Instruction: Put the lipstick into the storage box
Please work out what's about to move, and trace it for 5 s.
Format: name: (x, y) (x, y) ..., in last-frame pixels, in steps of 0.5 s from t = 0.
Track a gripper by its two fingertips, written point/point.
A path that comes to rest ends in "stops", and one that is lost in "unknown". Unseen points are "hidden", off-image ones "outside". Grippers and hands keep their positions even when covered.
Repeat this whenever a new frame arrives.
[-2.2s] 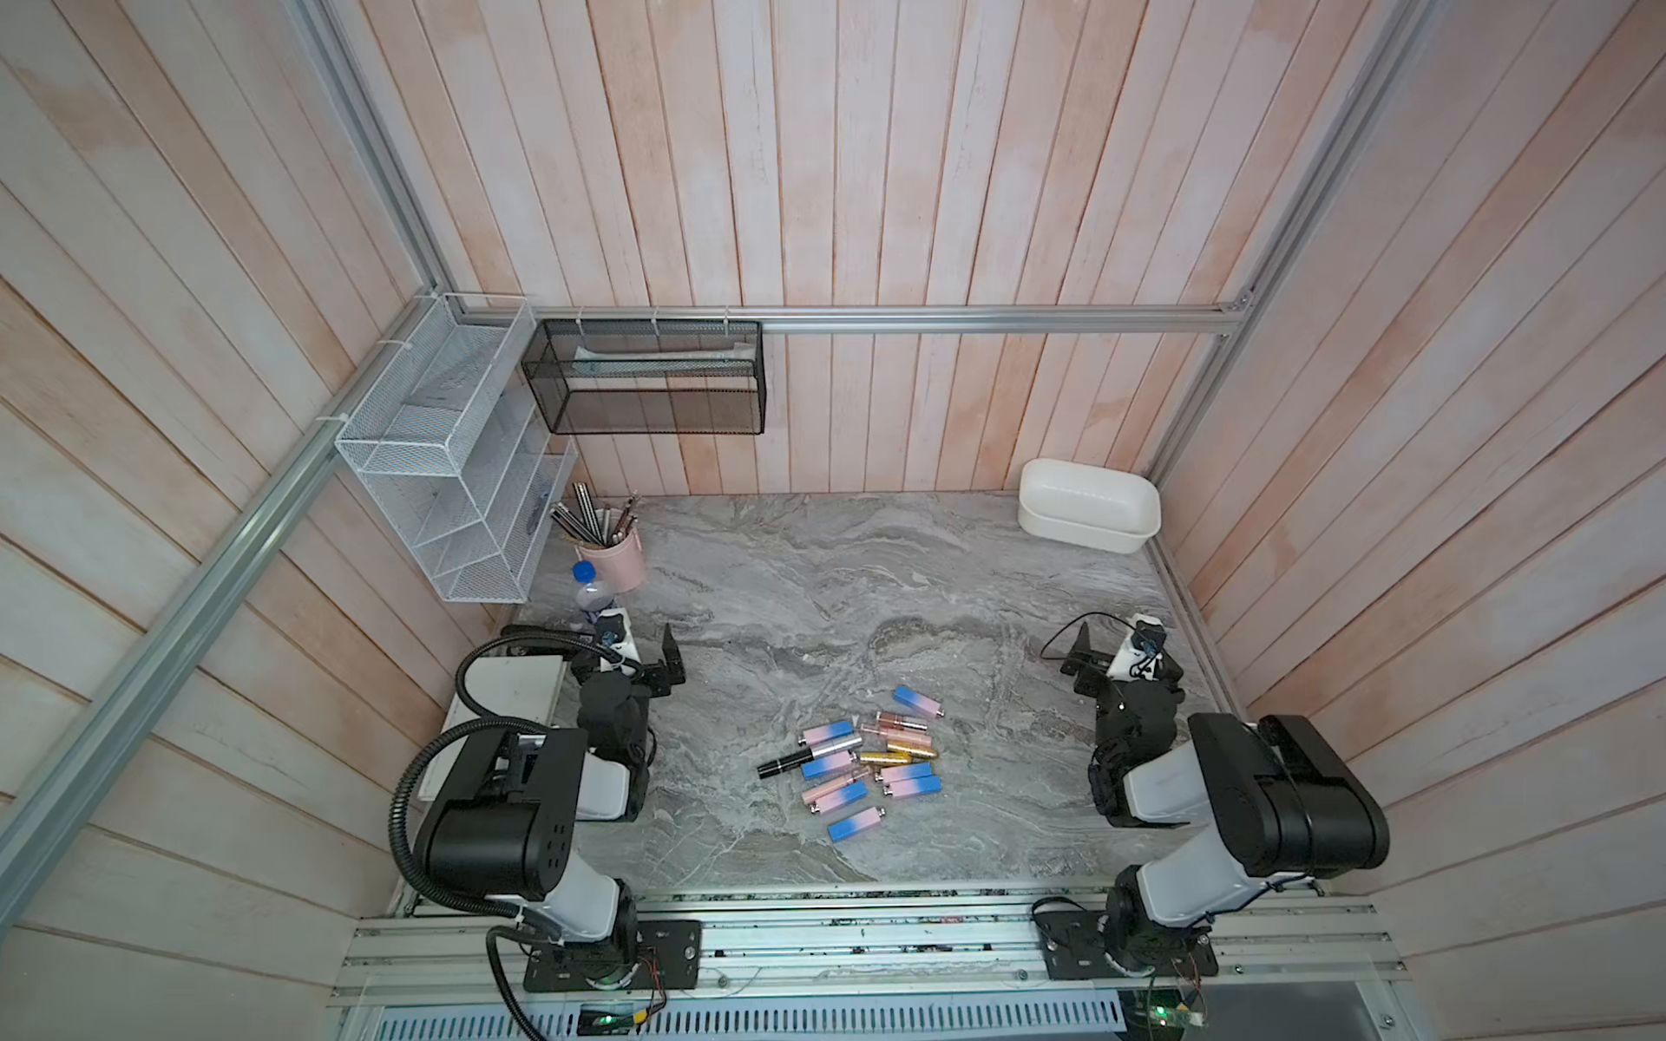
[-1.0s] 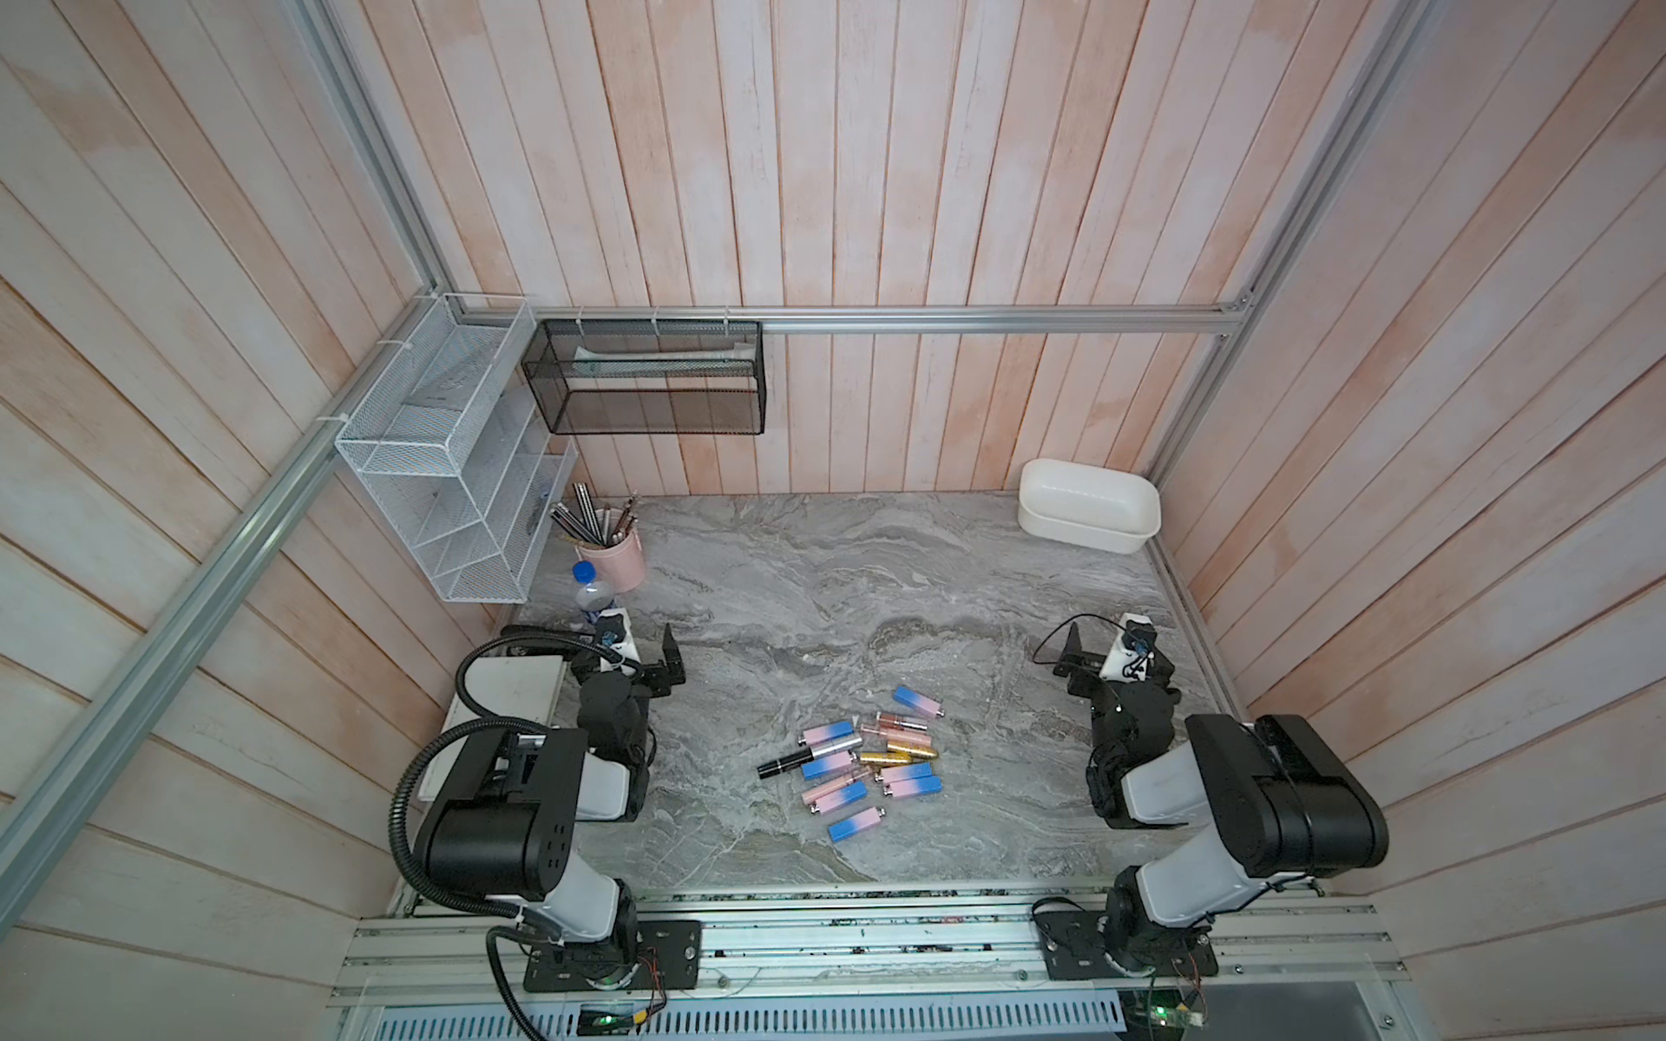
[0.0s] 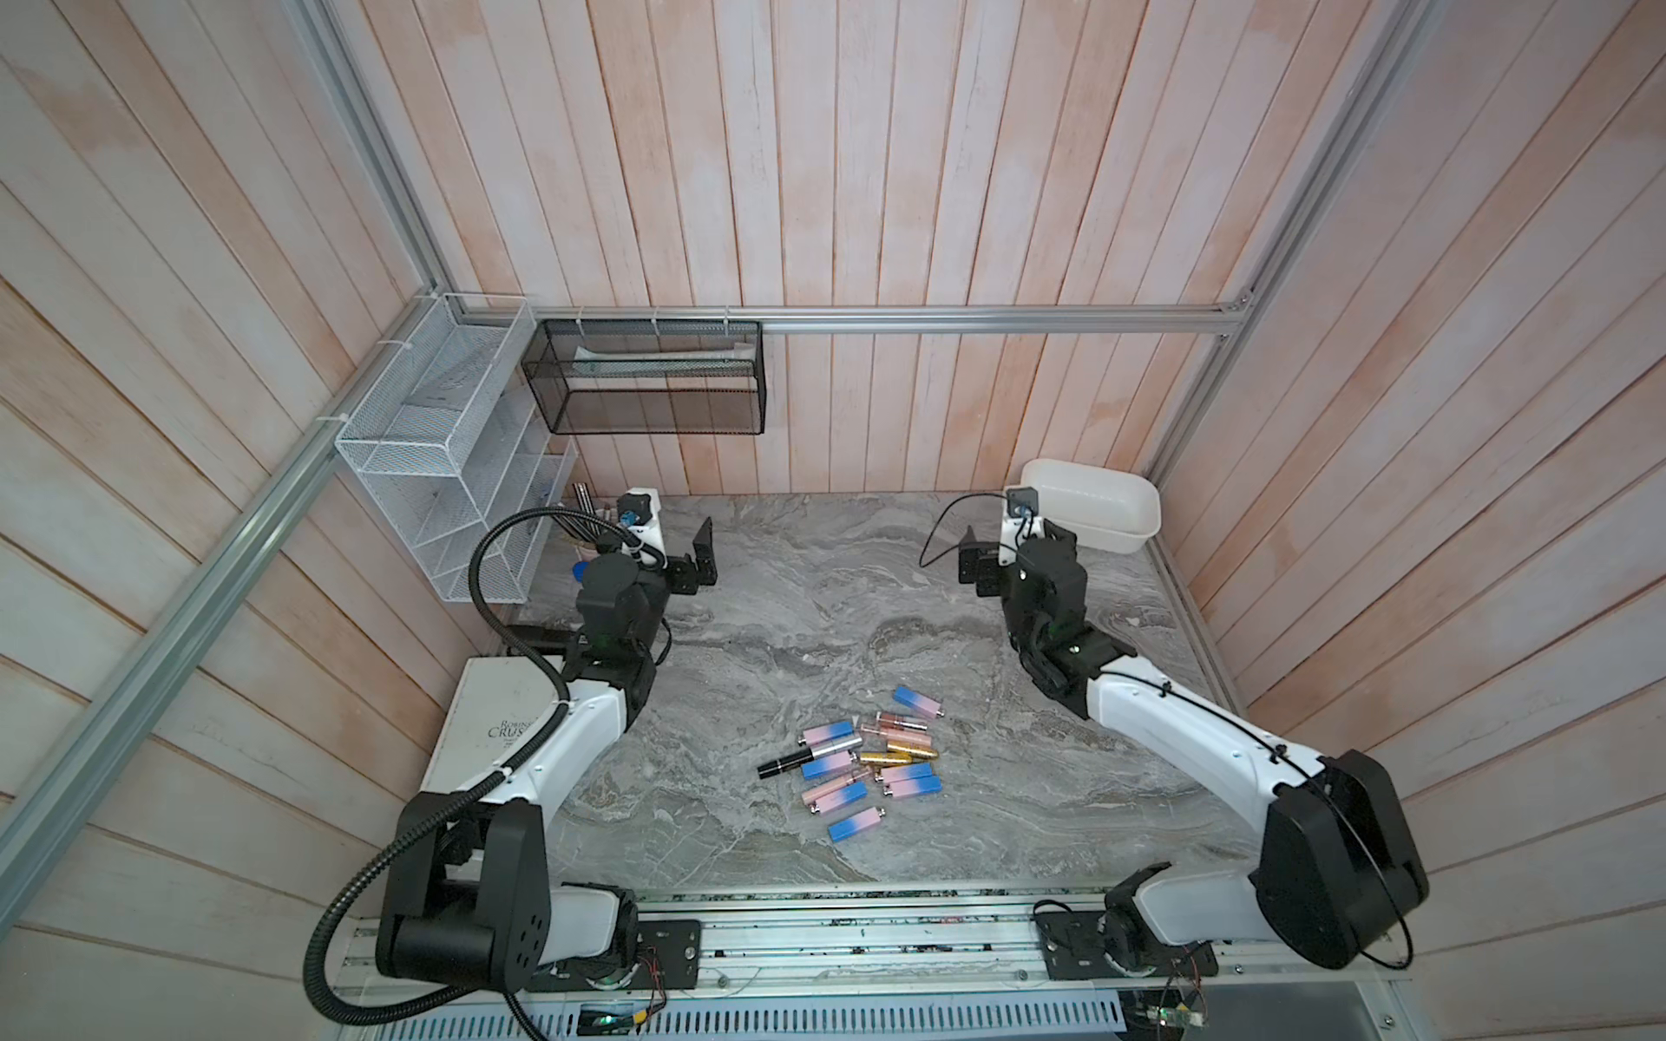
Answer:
white storage box: (1088, 505) (1088, 505) (1088, 505) (1089, 506) (1100, 511) (1086, 527) (962, 567) (927, 574) (918, 573) (908, 573) (903, 573)
robot's left gripper: (642, 518)/(709, 522) (715, 487)/(774, 492) (838, 529)/(890, 545) (819, 533)/(873, 548) (807, 537)/(860, 547) (797, 568)/(850, 576) (772, 584)/(828, 592) (750, 589)/(808, 595) (752, 592)/(810, 599) (794, 591)/(848, 599) (810, 587)/(861, 595)
robot's right gripper: (973, 528)/(1043, 522) (1023, 480)/(1074, 484) (1035, 486)/(1074, 490) (1016, 495)/(1053, 500) (1022, 504)/(1031, 505) (1005, 517)/(1007, 517) (890, 570)/(892, 570) (828, 586)/(847, 583) (875, 578)/(900, 574) (984, 565)/(1011, 571) (962, 584)/(986, 592)

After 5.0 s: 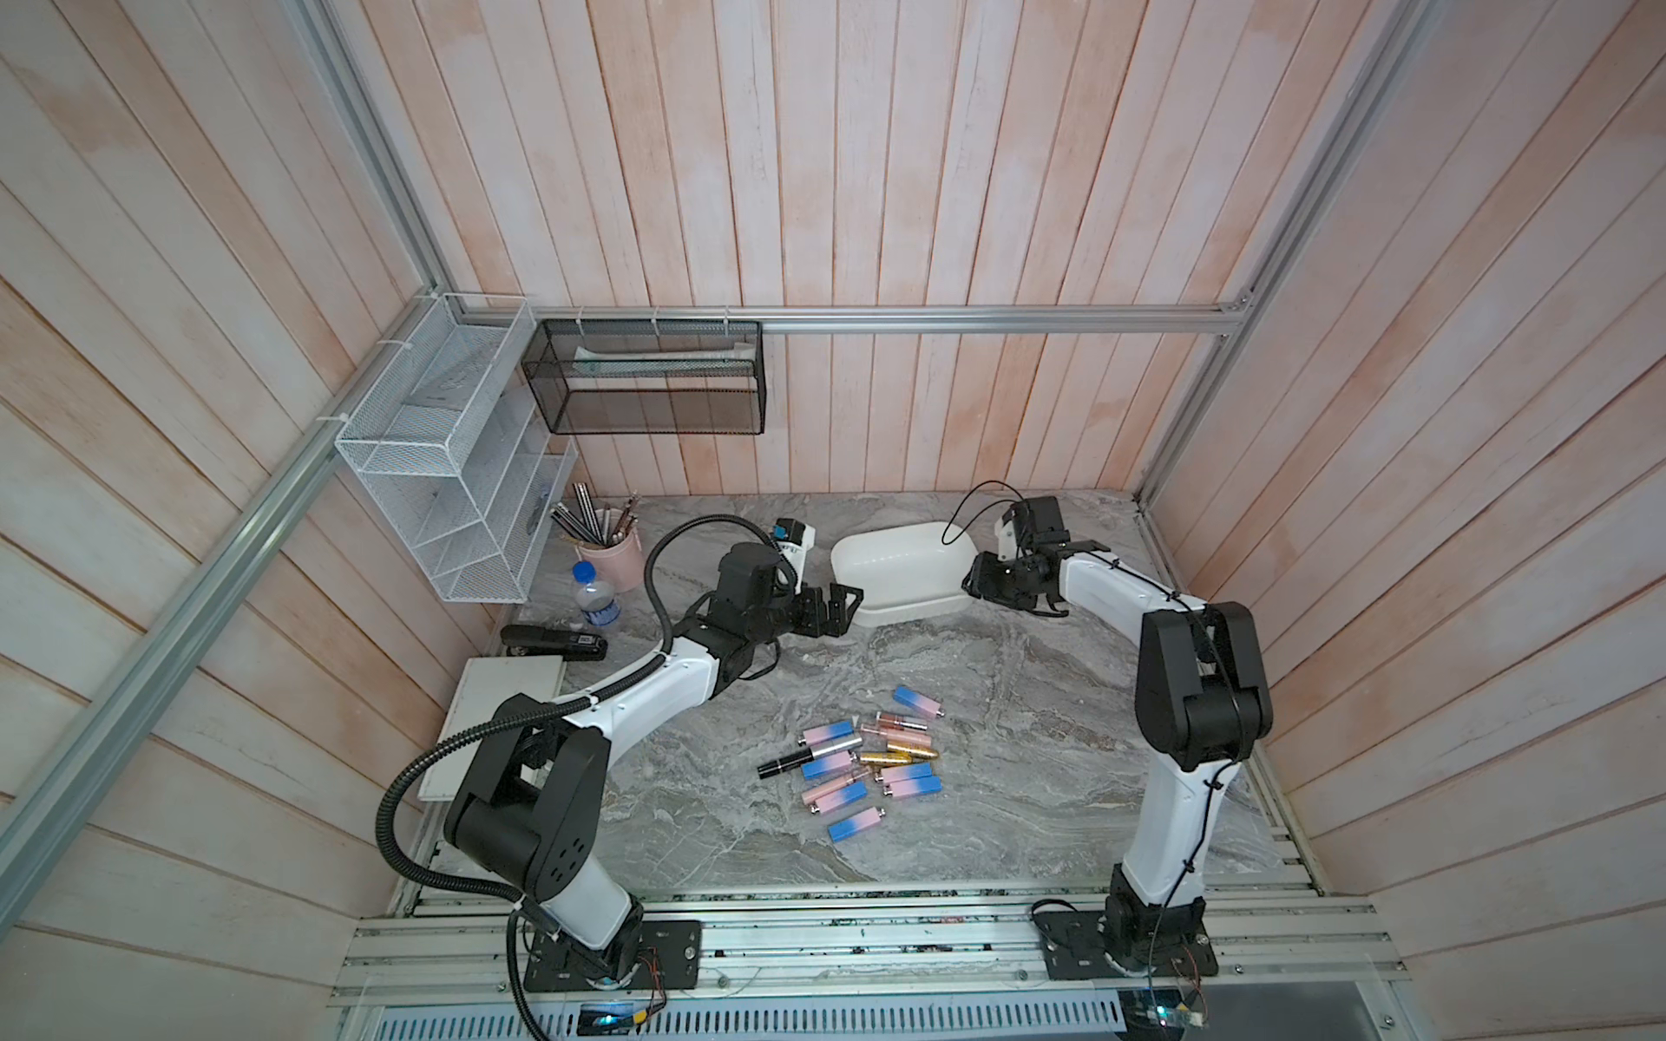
white storage box: (903, 573) (884, 577) (854, 583) stops
robot's left gripper: (810, 587)/(861, 595) (809, 595)/(861, 602) (800, 597)/(851, 602) (780, 609)/(832, 611) (780, 639)/(828, 638) (781, 611)/(829, 612) (770, 606)/(821, 609) (744, 579)/(801, 586) stops
robot's right gripper: (962, 584)/(986, 592) (928, 595)/(950, 602) (901, 604)/(922, 611) (894, 600)/(916, 606) (923, 609)/(948, 612) (931, 647)/(956, 648) (905, 693)/(928, 687) (902, 694)/(926, 686) (908, 707)/(934, 699) (916, 704)/(926, 701) (898, 632)/(909, 628)

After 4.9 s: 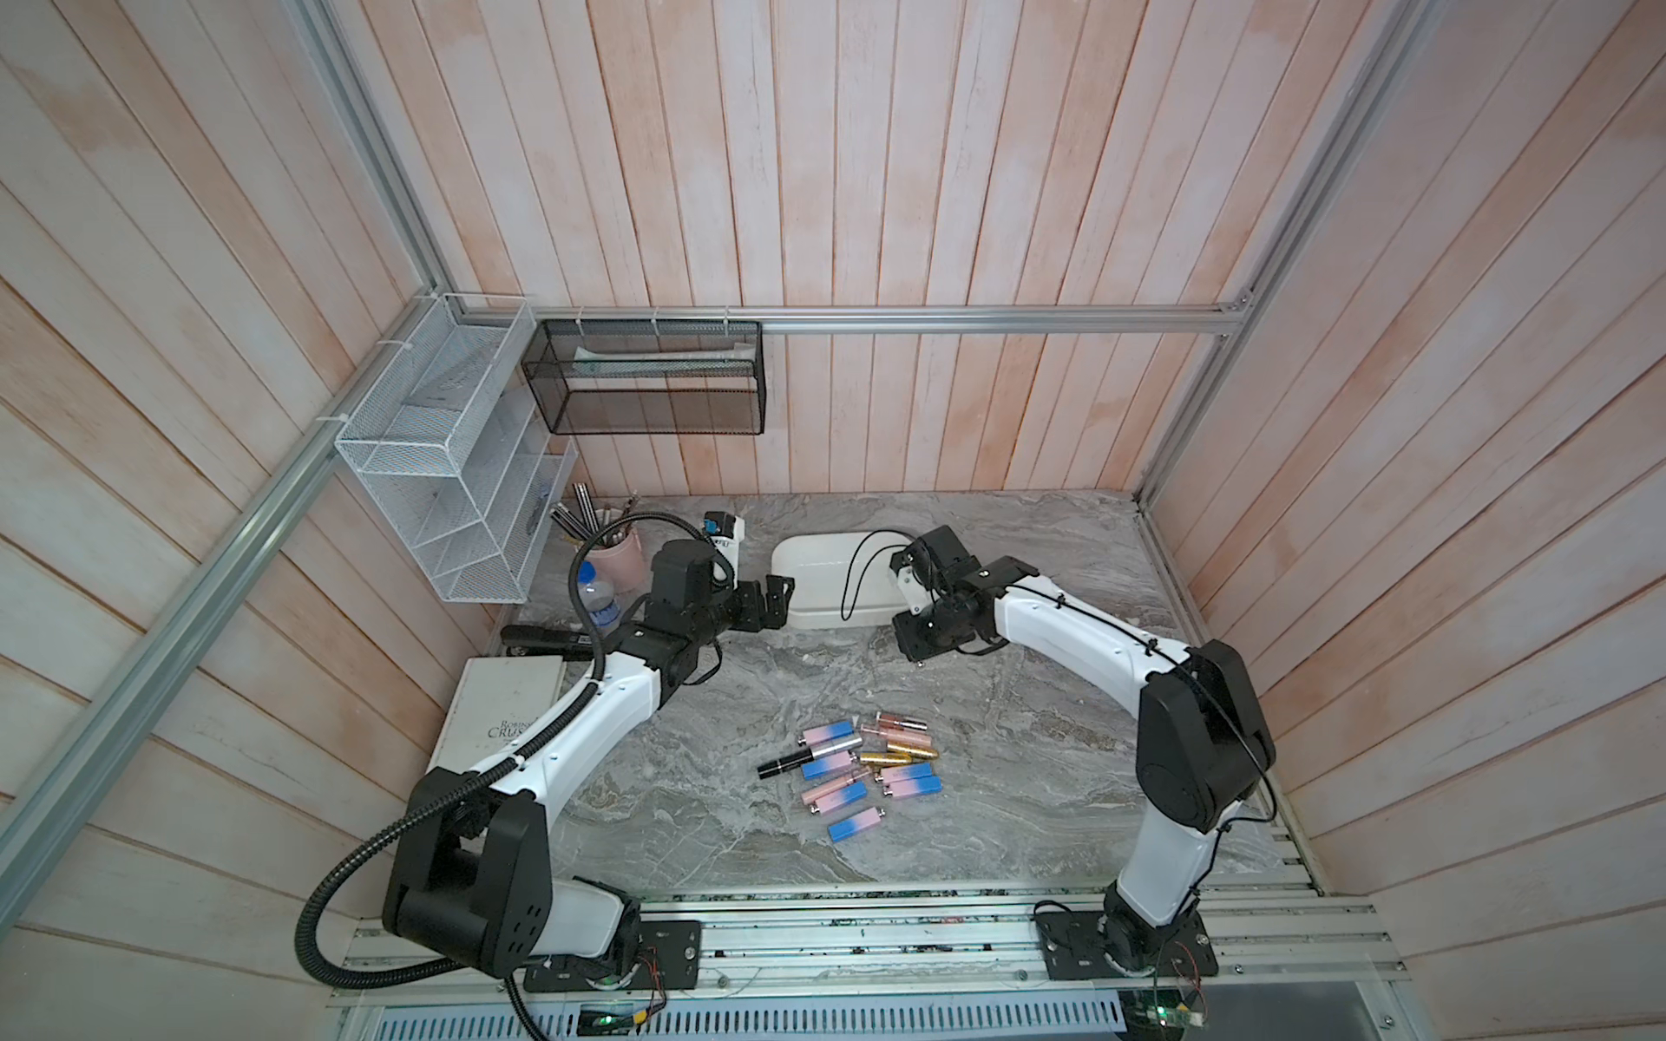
robot's left gripper: (734, 579)/(792, 584) (734, 580)/(792, 584) (739, 572)/(797, 576) (748, 580)/(804, 587) (744, 616)/(800, 622) (733, 641)/(790, 644) (734, 639)/(791, 642) (730, 641)/(788, 644) (730, 638)/(788, 642) (731, 624)/(789, 629) (726, 616)/(783, 620)
robot's right gripper: (901, 647)/(912, 643) (881, 587)/(891, 583) (888, 563)/(898, 561) (881, 573)/(893, 571) (876, 579)/(893, 574) (897, 702)/(914, 694) (894, 719)/(911, 710) (893, 724)/(909, 715) (898, 720)/(908, 715) (884, 672)/(895, 667) (859, 575)/(869, 571)

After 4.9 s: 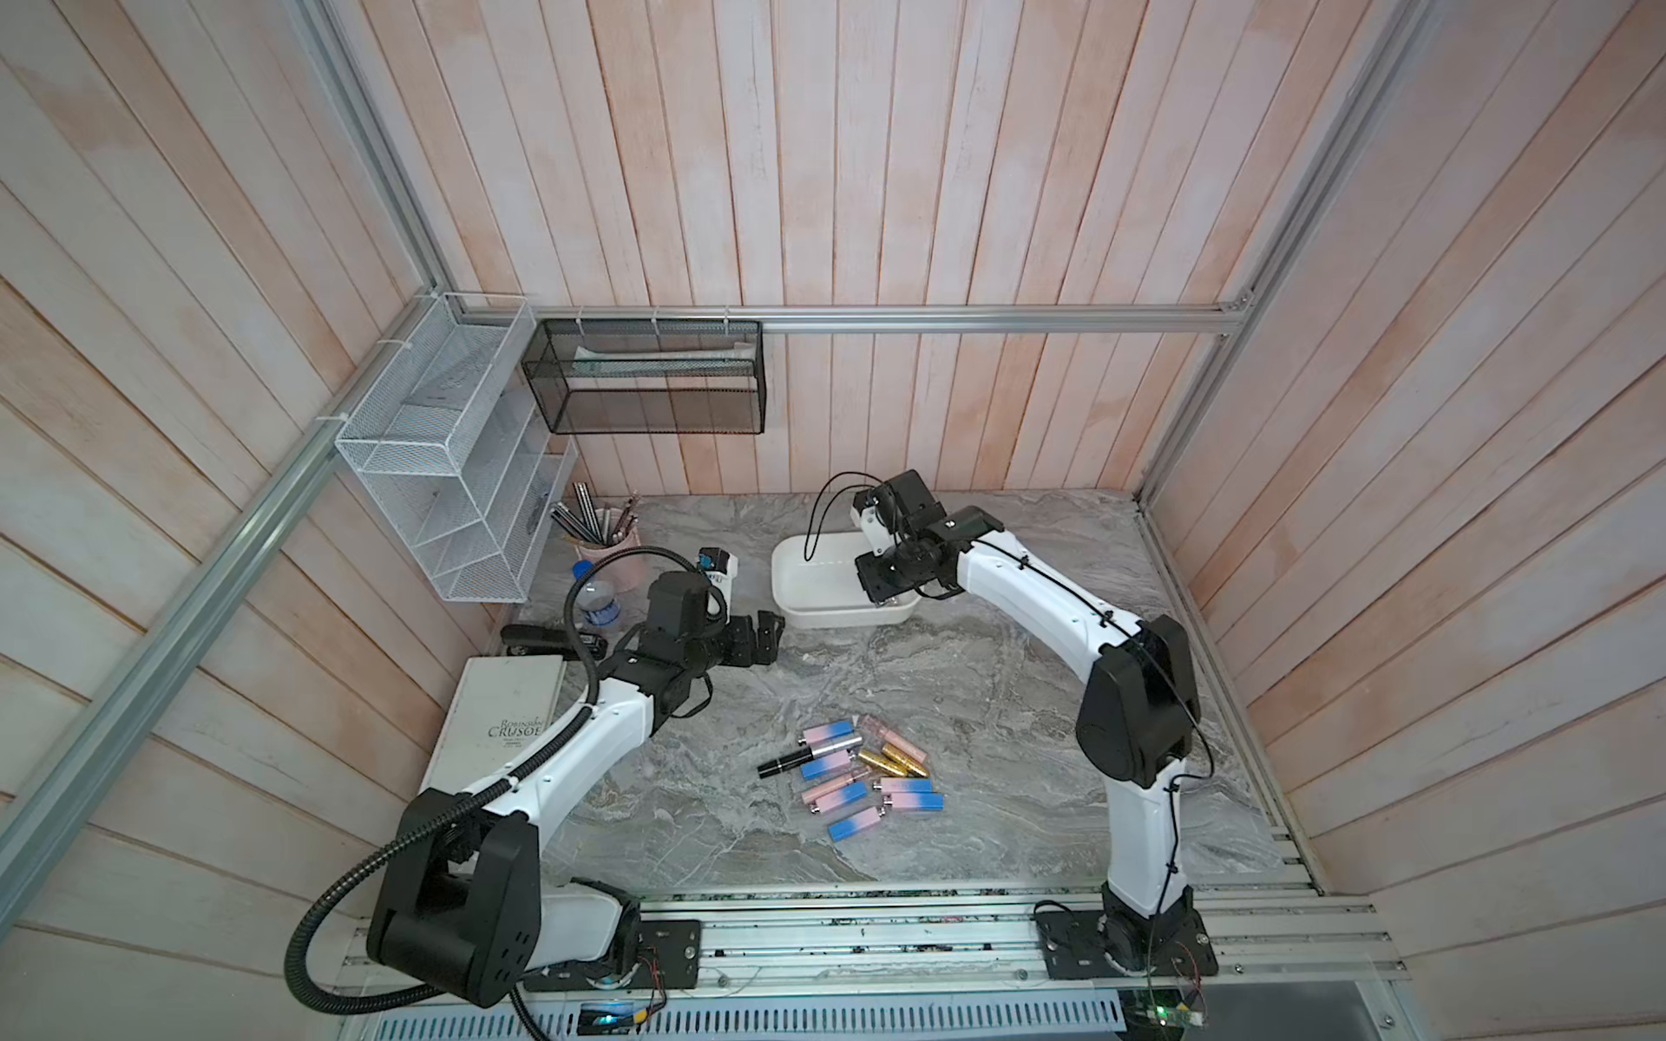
pink lip gloss tube: (901, 744) (901, 744) (901, 744) (901, 744) (901, 744) (901, 744) (903, 744) (901, 715) (886, 613) (865, 586) (857, 588)
robot's left gripper: (725, 619)/(783, 623) (741, 599)/(797, 604) (751, 601)/(805, 606) (748, 614)/(801, 615) (749, 615)/(802, 615) (739, 616)/(795, 615) (738, 618)/(794, 617) (739, 617)/(795, 615) (742, 606)/(798, 606) (746, 578)/(801, 579) (745, 578)/(799, 579)
robot's right gripper: (863, 583)/(873, 579) (839, 563)/(849, 560) (840, 564)/(856, 559) (891, 663)/(906, 657) (888, 728)/(902, 721) (887, 735)/(900, 729) (889, 741)/(900, 735) (889, 714)/(897, 710) (877, 594)/(886, 591) (846, 575)/(854, 573) (846, 585)/(857, 581)

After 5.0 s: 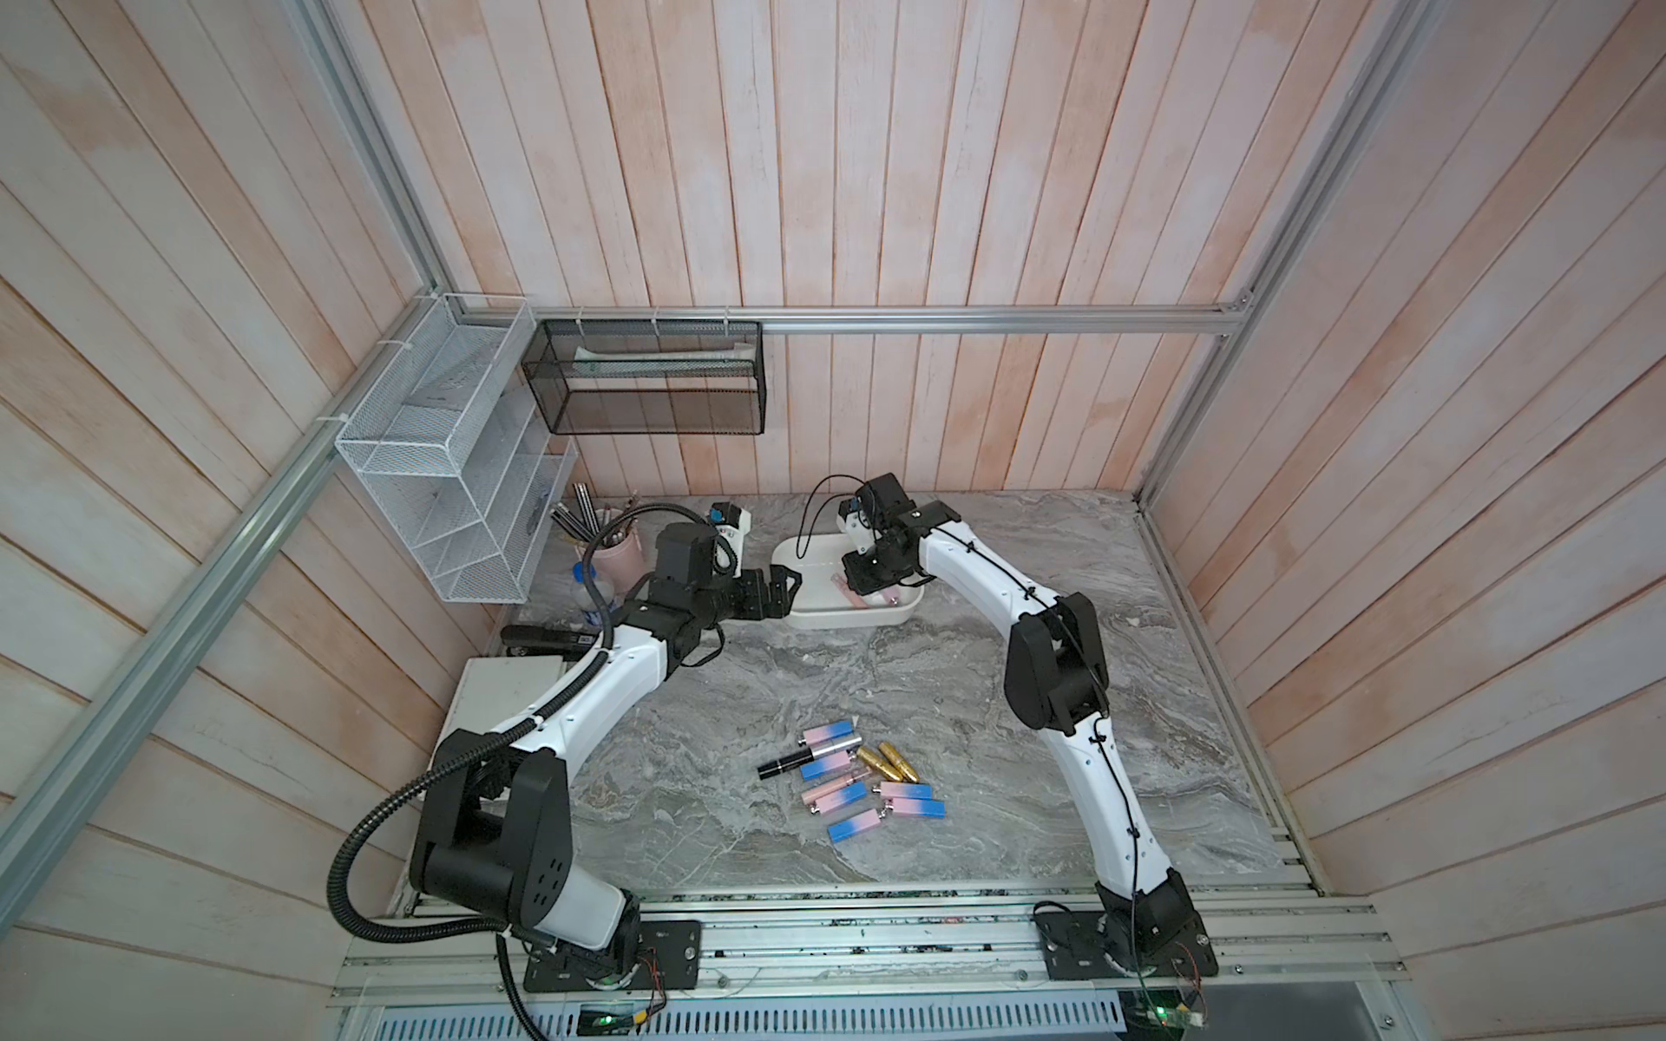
gold lipstick: (898, 763) (898, 763) (898, 763) (897, 763) (896, 763) hidden hidden hidden hidden (833, 599) (835, 597)
robot's left gripper: (746, 578)/(800, 579) (744, 589)/(797, 590) (738, 599)/(792, 597) (736, 603)/(790, 598) (732, 606)/(786, 601) (727, 606)/(782, 600) (727, 604)/(783, 600) (736, 577)/(790, 575) (736, 578)/(790, 577) (731, 599)/(785, 597) (731, 600)/(785, 597)
robot's right gripper: (847, 585)/(859, 581) (884, 608)/(898, 602) (899, 737)/(913, 730) (887, 757)/(901, 751) (892, 764)/(902, 760) (874, 704)/(884, 699) (854, 595)/(864, 592) (829, 586)/(838, 582) (840, 599)/(857, 592) (880, 678)/(893, 671) (868, 744)/(881, 737)

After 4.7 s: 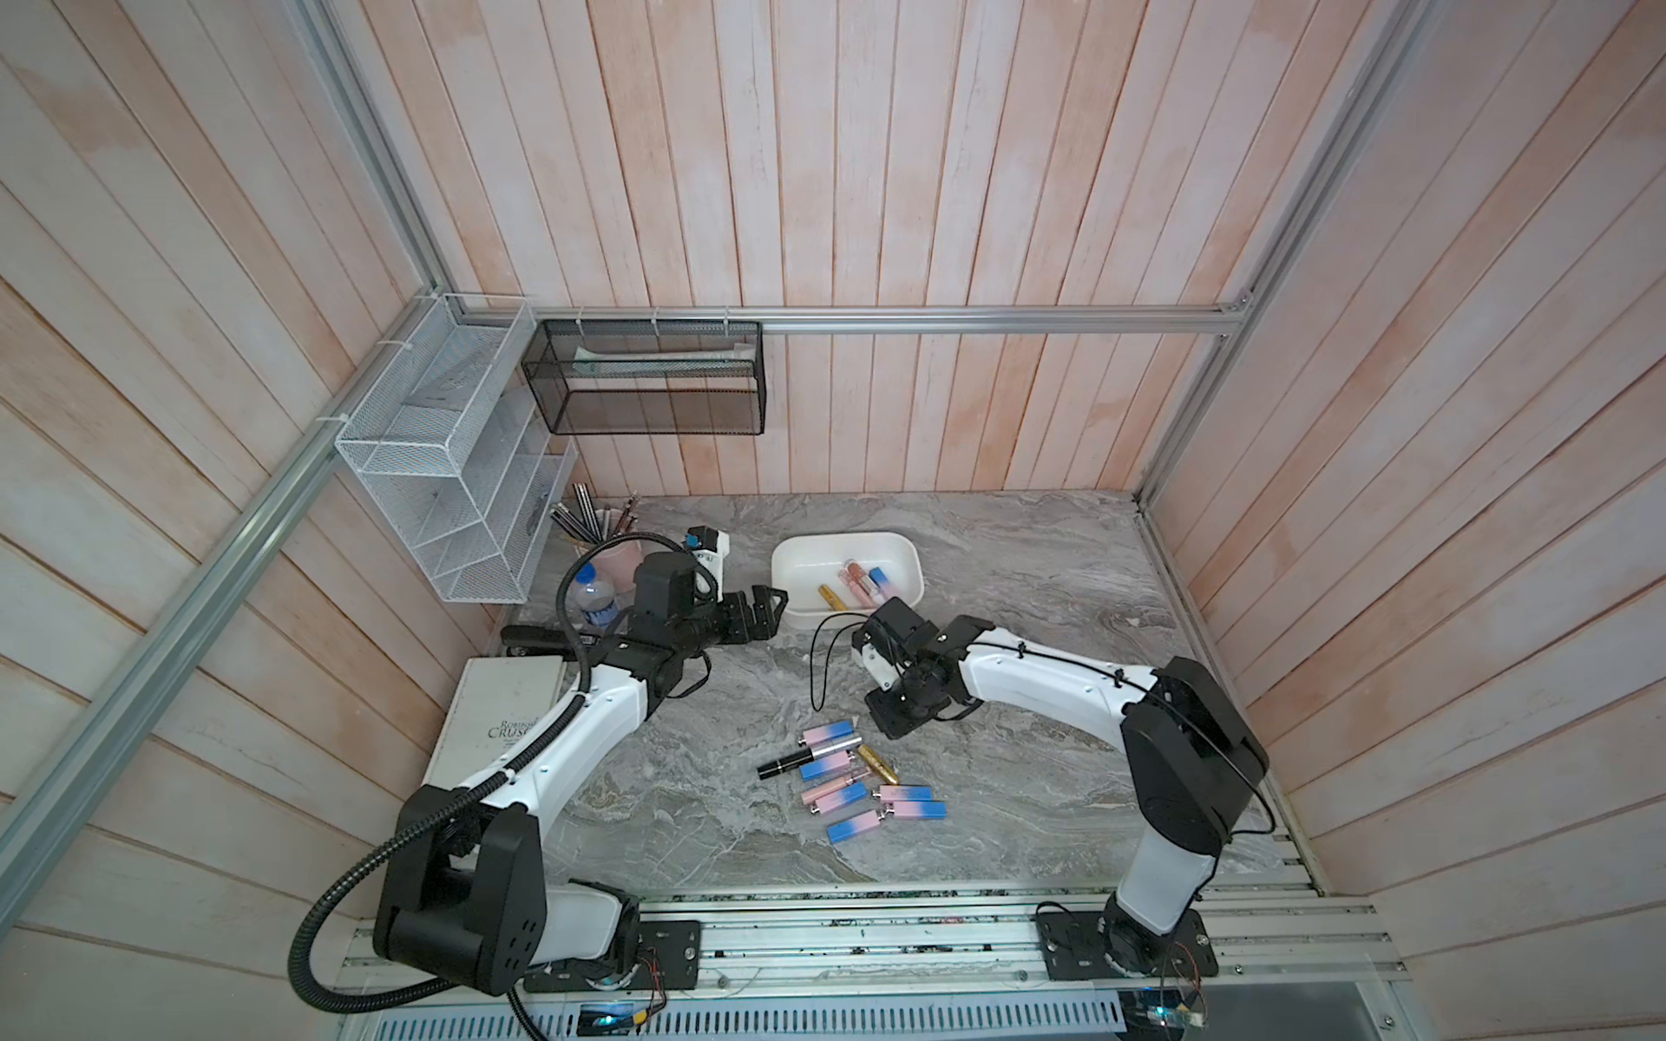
gold lipstick: (880, 765) (880, 767) (881, 766) (881, 707) hidden hidden (838, 578) (819, 575) (799, 573) stops
robot's left gripper: (732, 600)/(786, 597) (730, 601)/(784, 598) (729, 611)/(783, 607) (728, 609)/(783, 605) (724, 601)/(779, 597) (720, 579)/(774, 575) (726, 578)/(778, 575) (746, 598)/(797, 600) (785, 660)/(831, 674) (800, 710)/(838, 727) (797, 715)/(832, 730)
robot's right gripper: (879, 726)/(892, 719) (867, 763)/(879, 755) (868, 765)/(877, 760) (873, 715)/(882, 711) (855, 589)/(864, 585) (850, 569)/(857, 566) (844, 577)/(857, 571) (878, 584)/(895, 577) (927, 640)/(945, 635) (945, 653)/(964, 649) (955, 658)/(974, 655)

